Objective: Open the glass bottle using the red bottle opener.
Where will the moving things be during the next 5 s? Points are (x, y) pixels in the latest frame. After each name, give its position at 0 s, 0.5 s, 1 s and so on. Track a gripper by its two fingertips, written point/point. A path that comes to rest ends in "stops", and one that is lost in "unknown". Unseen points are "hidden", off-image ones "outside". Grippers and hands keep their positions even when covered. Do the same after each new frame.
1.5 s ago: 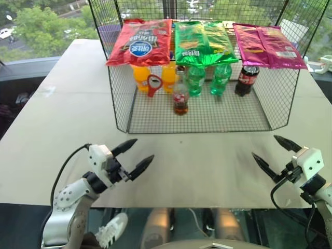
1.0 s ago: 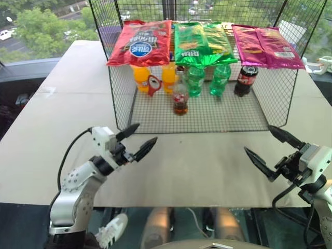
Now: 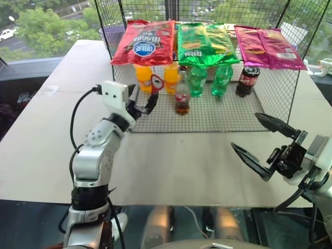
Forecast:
red bottle opener: (157, 84) (156, 84) (156, 84) (156, 84) (156, 85) (157, 84) (155, 84) (153, 86) (145, 89) (147, 90) (150, 90)
left gripper: (135, 85)/(158, 93) (139, 83)/(160, 90) (143, 81)/(161, 88) (149, 81)/(158, 84) (152, 81)/(155, 83) (153, 81)/(154, 83) (151, 81)/(153, 83) (148, 83)/(150, 85) (142, 87)/(143, 88) (143, 89)/(145, 90) (146, 89)/(148, 90)
right gripper: (254, 113)/(231, 143) (255, 115)/(231, 144) (256, 117)/(232, 145) (256, 118)/(232, 145) (256, 118)/(232, 145) (256, 118)/(232, 145) (255, 118)/(231, 145) (254, 119)/(230, 145) (253, 119)/(229, 145) (251, 119)/(228, 145) (251, 121)/(229, 146)

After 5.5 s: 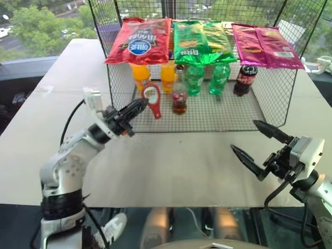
red bottle opener: (152, 99) (177, 116) (186, 117) (190, 116) (193, 117) (198, 116) (211, 114) (221, 110) (227, 111) (234, 116) (240, 122)
glass bottle: (179, 93) (180, 92) (181, 92) (181, 92) (181, 92) (181, 92) (181, 92) (180, 92) (182, 100) (185, 119) (189, 137)
red bottle cap: (179, 67) (181, 67) (181, 67) (181, 67) (181, 67) (181, 67) (182, 67) (180, 67) (182, 75) (187, 96) (192, 118)
left gripper: (147, 98)/(148, 100) (171, 114)/(172, 116) (180, 114)/(182, 116) (183, 112)/(184, 114) (184, 113)/(186, 116) (178, 114)/(184, 120) (165, 102)/(182, 113) (168, 88)/(186, 98) (174, 90)/(188, 102) (179, 104)/(190, 122) (184, 119)/(193, 143)
right gripper: (253, 120)/(230, 144) (213, 125)/(201, 139) (198, 125)/(191, 132) (194, 125)/(183, 131) (195, 125)/(182, 129) (194, 124)/(188, 127) (204, 121)/(201, 122) (212, 117)/(209, 118) (217, 117)/(214, 119) (224, 123)/(221, 124) (231, 129)/(227, 130)

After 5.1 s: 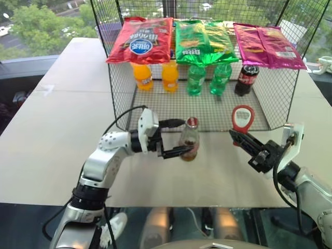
red bottle opener: (242, 123) (232, 123) (222, 123) (213, 121) (204, 120) (202, 121) (205, 121) (210, 118) (215, 112) (233, 100) (237, 146)
red bottle cap: (192, 122) (192, 121) (191, 121) (191, 120) (191, 119) (193, 120) (196, 119) (202, 118) (203, 118) hidden hidden
left gripper: (185, 122)/(193, 147) (186, 125)/(195, 147) (187, 127)/(197, 147) (187, 127)/(197, 146) (187, 126)/(197, 145) (188, 126)/(198, 145) (189, 126)/(199, 145) (192, 126)/(202, 145) (192, 126)/(203, 145) (191, 127)/(202, 146) (190, 128)/(201, 147)
right gripper: (232, 130)/(229, 131) (228, 127)/(224, 130) (224, 123)/(220, 129) (215, 117)/(214, 125) (207, 112)/(209, 123) (206, 112)/(208, 123) (209, 111)/(211, 123) (214, 107)/(217, 118) (219, 101)/(221, 112) (233, 95)/(234, 104) (240, 148)/(231, 152)

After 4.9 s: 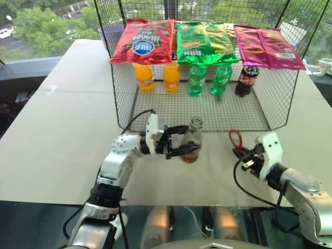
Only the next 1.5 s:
red bottle opener: (237, 144) (237, 151) stops
left gripper: (190, 128)/(201, 147) (189, 129)/(200, 150) (184, 129)/(195, 155) (167, 129)/(176, 152)
right gripper: (238, 147)/(232, 149) (245, 148)/(228, 157) (254, 140)/(236, 154) (264, 140)/(244, 156)

